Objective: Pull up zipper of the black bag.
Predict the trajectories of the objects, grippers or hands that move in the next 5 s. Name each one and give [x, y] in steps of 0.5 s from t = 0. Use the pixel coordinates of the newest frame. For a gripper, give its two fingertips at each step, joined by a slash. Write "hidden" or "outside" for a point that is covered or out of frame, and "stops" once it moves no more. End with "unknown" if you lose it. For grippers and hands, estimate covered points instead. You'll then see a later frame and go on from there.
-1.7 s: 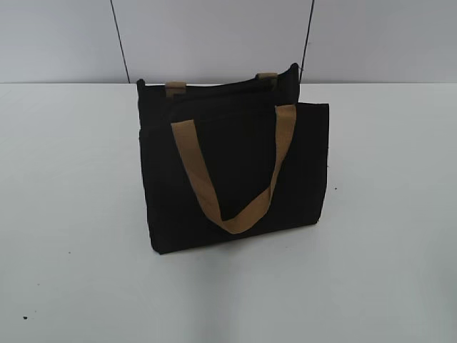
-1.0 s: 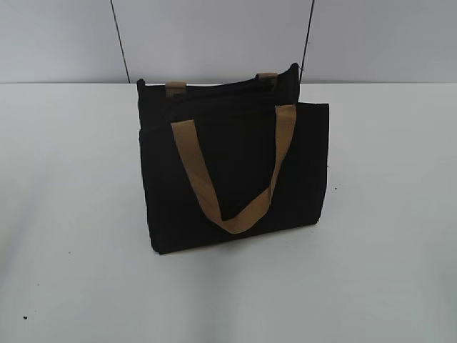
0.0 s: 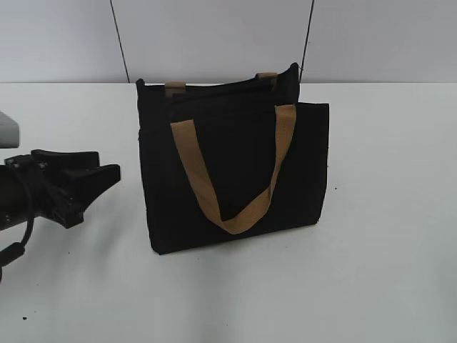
metal zipper pull with ring: hidden hidden hidden hidden hidden [138, 105] [140, 102] [144, 98] stops
robot's left gripper: [101, 156]/[119, 169] [136, 172]/[148, 186] [147, 165]/[159, 180] [161, 165]/[170, 178] [150, 156]/[151, 157] [110, 71]/[112, 72] [112, 56]/[113, 58] [118, 46]/[119, 47] [117, 46]/[118, 47] stops
robot's right gripper: outside outside outside outside outside outside outside [441, 232]/outside [286, 75]/[307, 66] [161, 101]/[184, 76] [151, 150]/[168, 134]

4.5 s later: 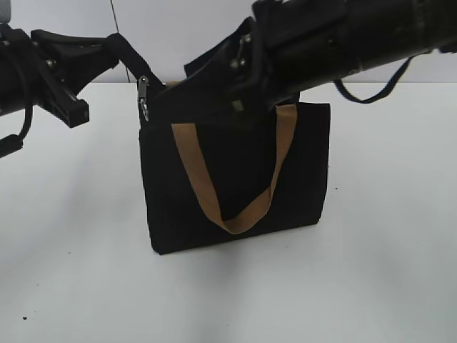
metal zipper pull with ring: [144, 98] [144, 98] [144, 95] [143, 91] [143, 87] [142, 84] [144, 83] [139, 91] [133, 96] [167, 87] [227, 86]
robot's left gripper: [116, 49]/[117, 50] [116, 49]/[117, 51] [114, 48]/[116, 49] [111, 43]/[113, 44] [111, 38]/[113, 39] [111, 38]/[112, 39] [111, 38]/[112, 39] [102, 66]/[104, 67] [95, 84]/[97, 86] [85, 101]/[87, 102] [81, 107]/[83, 108]
robot's right gripper: [164, 98]/[186, 73] [151, 151]/[168, 135] [135, 104]/[156, 95] [138, 113]/[158, 104] [147, 116]/[160, 110] [142, 108]/[156, 104] [145, 101]/[152, 99] [144, 102]/[144, 102] [132, 109]/[132, 109] [178, 90]/[178, 90] [235, 88]/[235, 88]

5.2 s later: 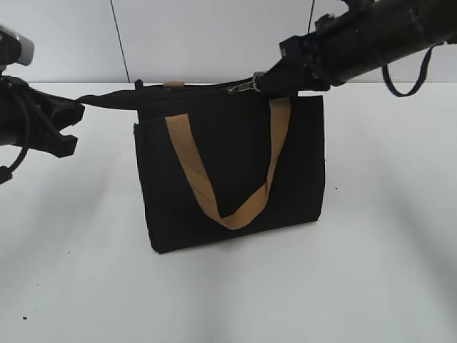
metal zipper pull with ring: [246, 85] [279, 82] [276, 92] stops
robot's left gripper: [81, 108]/[82, 109] [80, 108]/[82, 109] [60, 108]/[80, 112] [26, 141]/[59, 141] outside outside outside stops
robot's right gripper: [260, 90]/[260, 90] [301, 82]/[301, 82] [293, 86]/[311, 87] [300, 121]/[326, 121] [343, 152]/[373, 146] [453, 242]/outside outside stops

